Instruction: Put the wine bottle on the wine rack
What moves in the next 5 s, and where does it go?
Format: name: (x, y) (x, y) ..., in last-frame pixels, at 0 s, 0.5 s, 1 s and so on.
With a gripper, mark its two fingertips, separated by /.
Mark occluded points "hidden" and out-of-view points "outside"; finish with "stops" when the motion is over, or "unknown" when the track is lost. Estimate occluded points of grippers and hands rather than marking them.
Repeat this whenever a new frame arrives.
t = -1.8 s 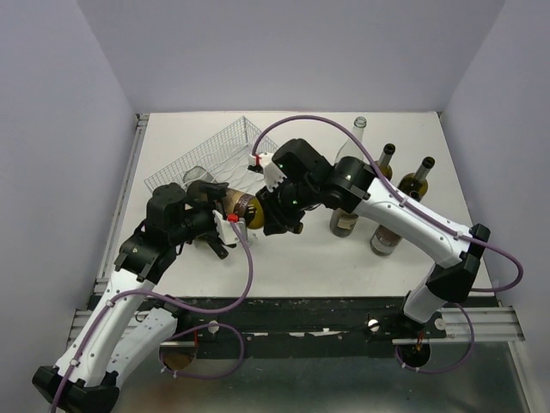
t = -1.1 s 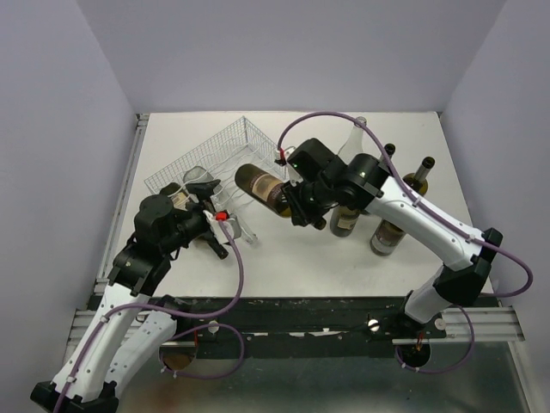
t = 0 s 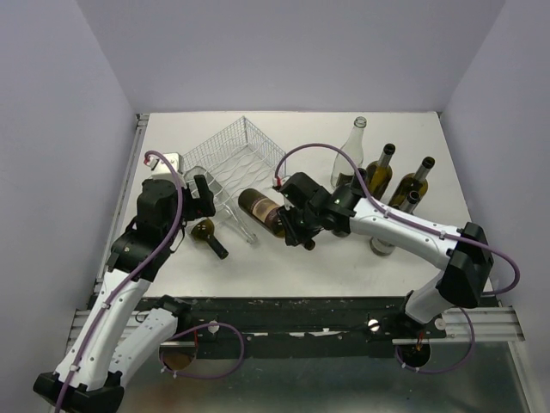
wine bottle with brown label: (268, 214) (258, 204) (248, 194) (237, 184) (231, 177) (229, 176) (232, 178) stops
robot's left gripper: (178, 194)/(210, 192) (169, 216)/(197, 206) (168, 218)/(194, 208) (165, 221)/(192, 212) (164, 223)/(191, 214) (164, 222)/(191, 214) (160, 216)/(189, 208) (161, 210)/(191, 203) (166, 209)/(197, 204) (171, 207)/(201, 202) (179, 203)/(208, 201)
robot's right gripper: (289, 240)/(296, 236) (283, 239)/(290, 235) (269, 231)/(276, 227) (255, 216)/(262, 212) (249, 208)/(255, 203) (248, 206)/(256, 200) (245, 203)/(260, 193) (255, 154)/(281, 144) (332, 150)/(363, 149) (352, 173)/(373, 174) (348, 173)/(359, 173)

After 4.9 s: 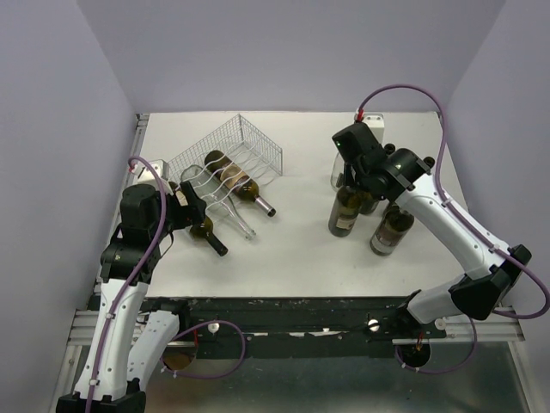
wine bottle with white label: (346, 208) (308, 207) (270, 223) (259, 228) (253, 224) (247, 218) (250, 214) (254, 215) (254, 217) (252, 219) (261, 199)
robot's left gripper: (175, 206)/(204, 202) (215, 198)/(237, 209) (246, 213)/(261, 234) (249, 224)/(261, 248) (253, 228)/(262, 252) (245, 222)/(258, 245) (231, 203)/(241, 233) (235, 196)/(238, 226) (239, 201)/(239, 230) (237, 202)/(236, 231) (235, 188)/(240, 221)
robot's right gripper: (352, 174)/(362, 174) (321, 171)/(331, 171) (291, 177)/(299, 177) (280, 181)/(287, 181) (277, 181)/(283, 181) (275, 183)/(286, 181) (279, 183)/(296, 177) (281, 206)/(294, 195) (269, 241)/(280, 229) (274, 241)/(279, 235) (287, 224)/(294, 219)

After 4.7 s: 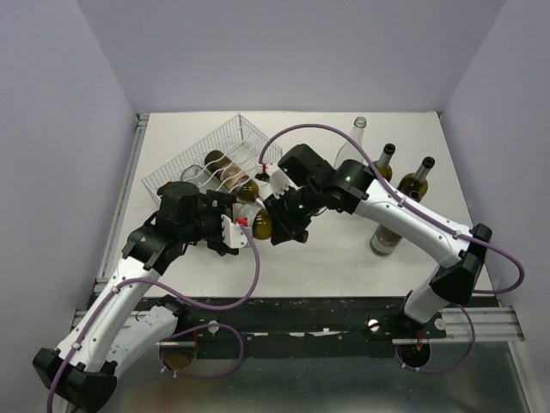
wine bottle with white label: (252, 219) (268, 199) (290, 196) (288, 198) (282, 195) (277, 187) (269, 177) (257, 169) (249, 162) stops
robot's left gripper: (237, 197)/(238, 230) (235, 187)/(240, 220) (221, 178)/(242, 206) (195, 185)/(226, 193) (169, 205)/(198, 197) (167, 218)/(195, 206) stops
robot's right gripper: (275, 239)/(280, 233) (291, 219)/(299, 214) (310, 225)/(318, 220) (309, 228)/(317, 224) (298, 224)/(306, 220) (298, 220)/(305, 216) (289, 209)/(296, 205) (280, 195)/(285, 190) (271, 187)/(277, 182) (269, 187)/(280, 178) (271, 171)/(291, 160)

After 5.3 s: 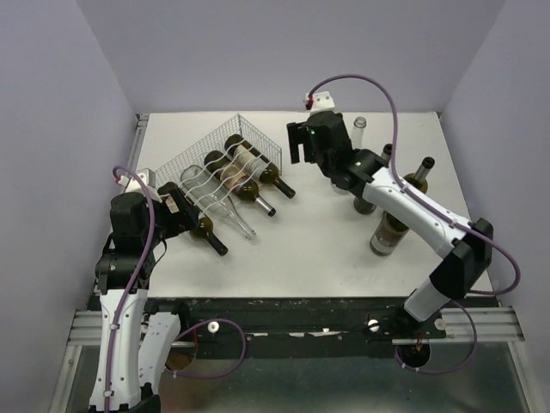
dark wine bottle with silver neck: (392, 229) (392, 229) (392, 229) (390, 227) (373, 221) (325, 219) (293, 223) (280, 223) (278, 220) (275, 210) (276, 210)
robot's left gripper: (168, 216)/(197, 208) (181, 213)/(208, 208) (184, 213)/(210, 207) (187, 212)/(213, 207) (205, 208)/(228, 210) (248, 215)/(264, 231) (271, 214)/(286, 234) (276, 214)/(291, 238) (273, 211)/(287, 234) (261, 195)/(271, 224) (261, 189)/(265, 218)
robot's right gripper: (296, 144)/(325, 138) (369, 158)/(402, 163) (400, 181)/(433, 192) (400, 192)/(412, 196) (385, 187)/(396, 189) (339, 182)/(349, 183) (315, 180)/(323, 181) (307, 178)/(314, 179) (303, 180)/(316, 179) (308, 185)/(326, 178) (296, 211)/(313, 201)

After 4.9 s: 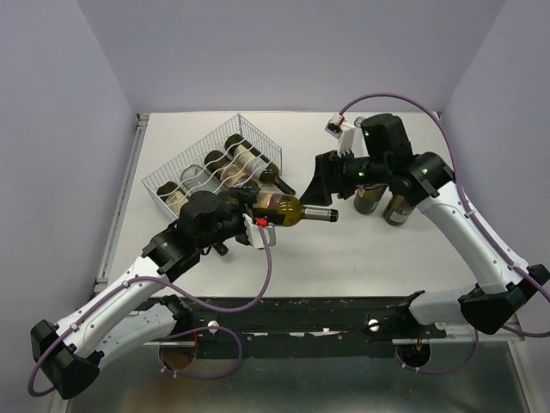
dark wine bottle with silver neck: (277, 209) (273, 211) (267, 216) (267, 199) (264, 181) (209, 188) (181, 190) (179, 193) stops
robot's left gripper: (261, 191)/(265, 219) (261, 191)/(263, 220) (257, 198)/(257, 226) (250, 185)/(256, 216) (231, 172)/(250, 203) (146, 160)/(191, 187) (139, 180)/(180, 201) (137, 184)/(178, 202) (139, 184)/(179, 202) (147, 184)/(186, 203) (178, 185)/(212, 207)
robot's right gripper: (301, 201)/(318, 192) (288, 231)/(302, 221) (290, 238)/(295, 234) (290, 229)/(297, 225) (285, 212)/(293, 208) (231, 218)/(238, 214) (201, 223)/(208, 219) (195, 228)/(202, 225) (185, 230)/(207, 218) (201, 198)/(228, 185) (310, 140)/(343, 140)

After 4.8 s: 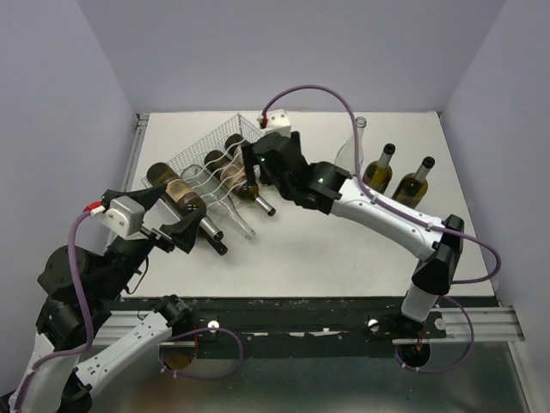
olive wine bottle with tan label: (374, 183) (374, 183) (374, 183) (372, 184) (357, 186) (310, 190) (288, 189) (285, 189) (282, 186) (277, 183) (278, 198)
robot's left gripper: (169, 184)/(204, 206) (185, 185)/(218, 207) (187, 185)/(220, 208) (200, 189)/(230, 212) (215, 192)/(244, 212) (243, 199)/(267, 219) (257, 202)/(279, 221) (264, 207)/(282, 226) (264, 204)/(281, 225) (243, 178)/(260, 204) (238, 173)/(248, 199)
robot's right gripper: (252, 164)/(283, 157) (366, 131)/(397, 139) (377, 152)/(402, 159) (381, 157)/(390, 160) (369, 157)/(378, 157) (328, 157)/(335, 157) (313, 156)/(318, 156) (309, 159)/(312, 158) (310, 159)/(313, 158) (312, 166)/(325, 158) (319, 163)/(332, 151)

